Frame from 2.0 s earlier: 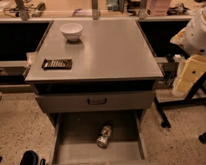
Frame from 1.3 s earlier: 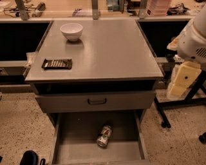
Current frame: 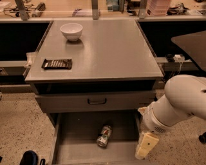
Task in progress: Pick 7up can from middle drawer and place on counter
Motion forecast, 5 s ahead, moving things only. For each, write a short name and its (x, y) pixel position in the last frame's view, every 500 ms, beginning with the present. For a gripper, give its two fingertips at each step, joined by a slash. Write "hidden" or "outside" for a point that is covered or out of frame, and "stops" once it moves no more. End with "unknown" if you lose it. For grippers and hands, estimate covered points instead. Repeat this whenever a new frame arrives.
robot gripper: (138, 110)/(139, 158) (132, 115)/(133, 160) (126, 120)/(127, 161) (123, 122)/(121, 161) (122, 120)/(116, 155) (122, 117)/(112, 148) (119, 115)/(107, 143) (114, 116)/(104, 143) (109, 119)/(101, 146) (108, 121)/(100, 145) (107, 122)/(100, 144)

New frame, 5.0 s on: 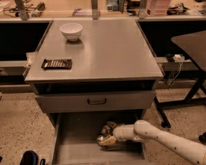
7up can: (105, 134) (106, 133) (108, 132) (108, 128) (107, 121) (104, 109) (94, 97) (83, 111) hidden hidden hidden
robot gripper: (107, 122)/(100, 144) (107, 121)/(102, 145) (108, 119)/(105, 147) (108, 113)/(107, 143) (105, 103)/(109, 140) (102, 88)/(110, 120) (101, 69)/(100, 80) (94, 54)/(94, 59) (92, 49)/(92, 52) (94, 46)/(93, 55) (100, 36)/(94, 66)

